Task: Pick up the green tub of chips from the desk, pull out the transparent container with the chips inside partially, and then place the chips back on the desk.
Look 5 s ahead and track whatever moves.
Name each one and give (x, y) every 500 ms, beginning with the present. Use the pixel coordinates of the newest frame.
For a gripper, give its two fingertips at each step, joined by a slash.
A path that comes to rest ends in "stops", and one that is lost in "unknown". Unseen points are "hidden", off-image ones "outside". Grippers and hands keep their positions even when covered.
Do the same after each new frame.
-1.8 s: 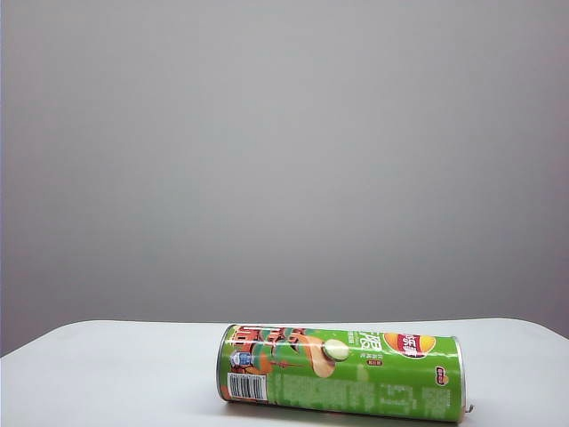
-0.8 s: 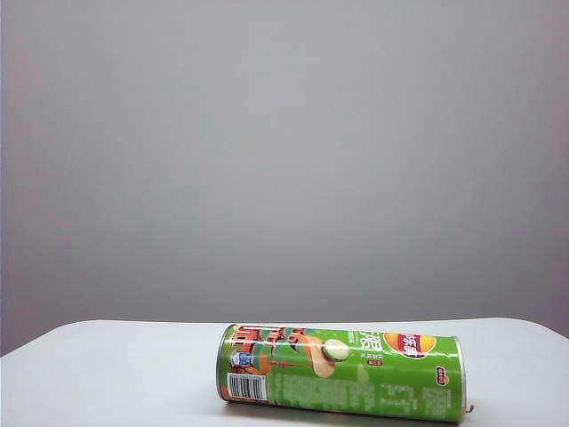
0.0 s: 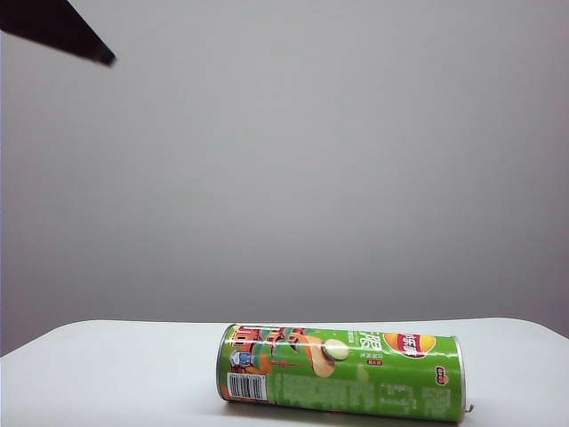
green tub of chips: (340, 372) (340, 372) (340, 372) (340, 372) (340, 372) (340, 371) (343, 368) (329, 333) (290, 178) (290, 92) (311, 86)
robot's left gripper: (112, 63)/(112, 63) (171, 109)/(171, 109) (227, 195)/(212, 203) (264, 258)/(245, 279) (266, 315)/(248, 341) (278, 342)/(262, 372) (280, 366)/(269, 395) (269, 352)/(260, 374) (225, 216)/(218, 225) (230, 131)/(221, 128) (256, 133)/(246, 128)
robot's right gripper: outside (529, 119)/(531, 120) (528, 134)/(531, 135) (520, 137)/(523, 138) (544, 159)/(546, 161) (544, 161)/(546, 163) (543, 160)/(546, 162) (540, 167)/(543, 168) (504, 110)/(506, 113) (463, 23)/(464, 33) (423, 24)/(424, 40)

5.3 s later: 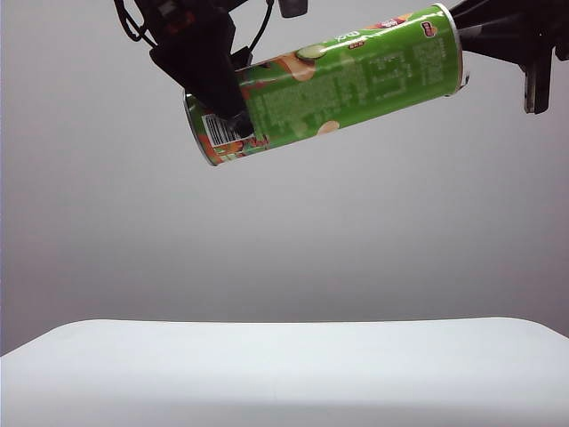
green tub of chips: (325, 85) (305, 93) (291, 103) (263, 124) (278, 109) (275, 144) (203, 207) (200, 294) (201, 356) (196, 364) (194, 366)
transparent tray with chips: hidden (310, 93) (315, 102) (330, 122) (346, 101) (340, 140) (256, 202) (247, 289) (252, 351) (247, 357) (244, 358)
robot's left gripper: (263, 132)/(253, 128) (240, 140)/(230, 134) (200, 154)/(188, 148) (204, 153)/(194, 148) (221, 144)/(212, 137) (214, 171)/(205, 167) (136, 242)/(131, 238) (144, 320)/(147, 316) (133, 385)/(136, 389) (123, 393)/(130, 410) (123, 314)/(137, 329)
robot's right gripper: (421, 29)/(422, 36) (433, 36)/(433, 42) (453, 64)/(454, 69) (449, 89)/(450, 94) (435, 44)/(457, 120) (436, 27)/(452, 101) (449, 105)/(488, 142) (424, 123)/(469, 148) (424, 123)/(469, 148) (425, 134)/(470, 159) (421, 144)/(465, 170)

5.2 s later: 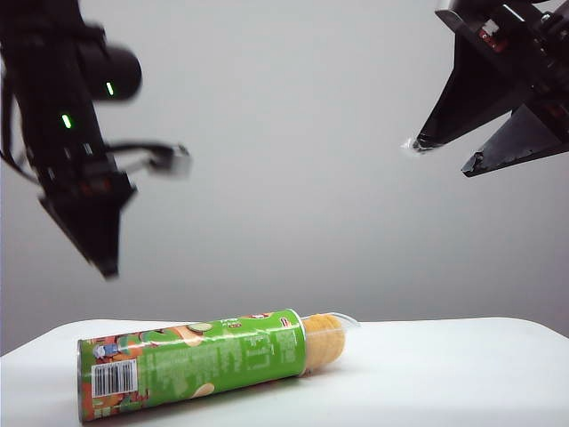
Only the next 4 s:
robot's left gripper: (95, 259)/(110, 274) (23, 116)/(55, 124) outside outside outside outside outside outside outside
robot's right gripper: (420, 143)/(465, 169) (417, 101)/(454, 127) (514, 4)/(549, 29) outside outside outside outside outside outside

